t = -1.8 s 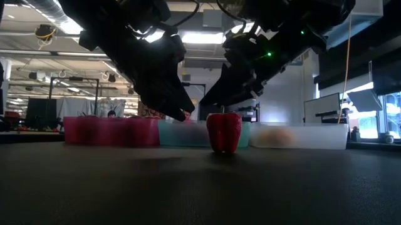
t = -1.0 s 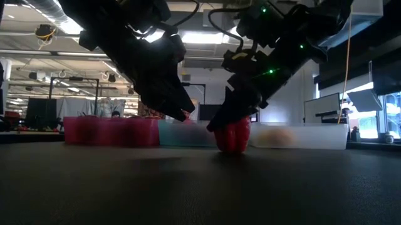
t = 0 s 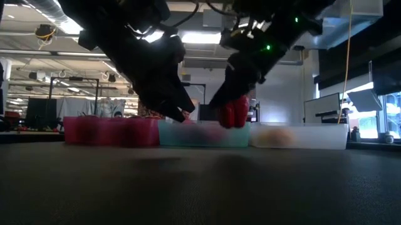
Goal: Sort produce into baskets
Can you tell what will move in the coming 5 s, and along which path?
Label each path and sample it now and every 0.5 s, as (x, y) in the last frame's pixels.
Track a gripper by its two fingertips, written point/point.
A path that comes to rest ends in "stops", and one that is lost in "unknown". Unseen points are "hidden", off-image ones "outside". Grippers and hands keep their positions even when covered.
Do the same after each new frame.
red bell pepper: (232, 110) (232, 99) (233, 102) (233, 115) (233, 129) (234, 132) stops
left gripper: (193, 111)/(183, 121) (181, 101)/(177, 104) (174, 100)/(172, 101) (171, 106)/(168, 107) (167, 112)/(164, 114) (166, 113)/(163, 115) (166, 113)/(163, 115) (167, 109)/(163, 115) (167, 102)/(164, 116) stops
right gripper: (210, 106)/(224, 105) (213, 96)/(226, 95) (216, 100)/(229, 99) (220, 113)/(232, 112) (224, 126)/(236, 125) (223, 127)/(238, 125) (222, 119)/(238, 114) (231, 104)/(242, 103) (246, 89)/(252, 93) (284, 92)/(308, 84) (320, 89)/(348, 86)

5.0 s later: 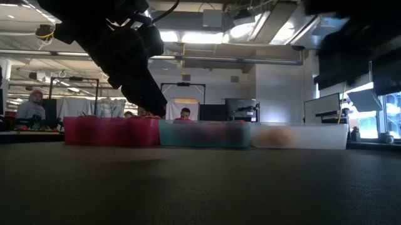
dark red apple: hidden hidden hidden hidden hidden hidden (336, 103) (264, 114) (257, 129) (241, 129) (250, 131)
left gripper: (166, 104)/(164, 115) (166, 104)/(164, 115) (167, 104)/(164, 115) (167, 104)/(164, 116) (167, 104)/(164, 116) (170, 104)/(164, 114) (170, 104)/(164, 114) (176, 102)/(169, 113) (187, 101)/(178, 113) (191, 106)/(181, 117) (194, 104)/(184, 115)
right gripper: (320, 89)/(348, 86) outside outside outside outside outside (330, 95)/(351, 96) (265, 103)/(276, 99) (256, 115)/(267, 113) (243, 116)/(254, 117) (223, 113)/(238, 113)

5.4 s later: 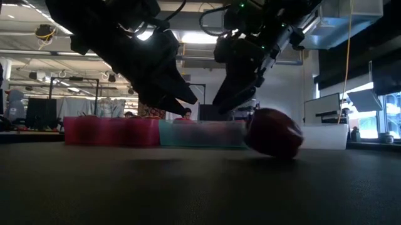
dark red apple: (273, 133) (275, 136) (277, 134) (273, 134) (268, 135) (268, 134) (264, 130) (259, 103) (243, 68) (234, 49) (237, 38)
left gripper: (195, 102)/(185, 114) (200, 90)/(190, 108) (216, 82)/(202, 102) (237, 103)/(221, 117) (260, 77)/(234, 103) (278, 99)/(243, 119) (288, 125)/(245, 134) (281, 97)/(241, 109) (268, 55)/(232, 76) (258, 28)/(228, 63) (256, 13)/(226, 52)
right gripper: (214, 104)/(221, 113) (253, 97)/(276, 89) (268, 119)/(284, 119) (252, 99)/(258, 99) (294, 106)/(308, 111) (312, 125)/(325, 133) (312, 132)/(326, 140) (319, 131)/(340, 143) (299, 110)/(320, 116) (253, 63)/(259, 63) (235, 27)/(245, 30)

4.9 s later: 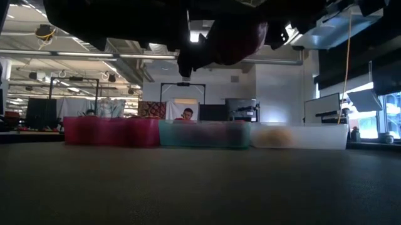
dark red apple: (237, 38) (236, 41) (237, 45) (237, 49) (237, 69) (235, 98) (229, 120) (228, 129) (230, 129) stops
left gripper: (256, 13)/(226, 52) (256, 15)/(226, 54) (257, 21)/(226, 60) (258, 26)/(226, 65) (235, 33)/(214, 71) (202, 49)/(195, 83) (190, 86)/(179, 104) (189, 87)/(179, 104) (190, 86)/(180, 103) (191, 84)/(182, 102) (212, 87)/(197, 103)
right gripper: (235, 26)/(246, 30) (235, 29)/(244, 31) (236, 32)/(245, 33) (238, 35)/(246, 35) (242, 56)/(244, 55) (244, 87)/(241, 85) (233, 107)/(238, 105) (231, 116)/(236, 113) (231, 117)/(237, 114) (228, 114)/(236, 111) (221, 120)/(232, 115)

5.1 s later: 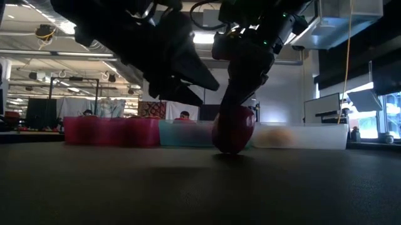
dark red apple: (233, 130) (250, 132) (267, 134) (266, 134) (259, 134) (252, 134) (253, 134) (255, 134) (254, 134) (243, 134) (251, 135)
left gripper: (217, 88)/(201, 104) (227, 88)/(211, 106) (237, 88)/(220, 109) (254, 105)/(234, 121) (252, 131)/(233, 139) (233, 138)/(213, 139) (241, 129)/(224, 134) (250, 120)/(236, 129) (254, 112)/(242, 123) (240, 104)/(227, 111) (238, 113)/(221, 115)
right gripper: (219, 122)/(231, 116) (248, 111)/(258, 108) (277, 101)/(286, 100) (292, 120)/(299, 123) (276, 127)/(279, 130) (268, 126)/(271, 129) (266, 127)/(269, 130) (263, 129)/(266, 131) (261, 128)/(264, 130) (259, 121)/(262, 123) (256, 124)/(258, 126)

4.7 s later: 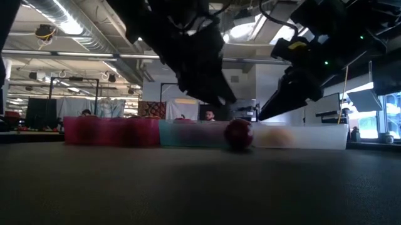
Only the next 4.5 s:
dark red apple: (239, 134) (259, 136) (258, 135) (256, 135) (234, 134) (219, 134) (224, 134) (231, 134) (233, 129) (237, 104)
left gripper: (235, 101)/(222, 106) (240, 121)/(221, 121) (242, 123)/(222, 123) (242, 123)/(222, 123) (242, 123)/(222, 123) (221, 122)/(210, 121) (211, 147)/(209, 142) (212, 149)/(207, 146) (212, 145)/(208, 142) (191, 107)/(187, 106)
right gripper: (259, 118)/(261, 120) (254, 129)/(257, 131) (259, 117)/(261, 119) (261, 129)/(264, 131) (256, 137)/(258, 139) (234, 121)/(239, 124) (225, 123)/(229, 123) (222, 140)/(229, 134) (227, 135)/(233, 128) (233, 107)/(239, 101)

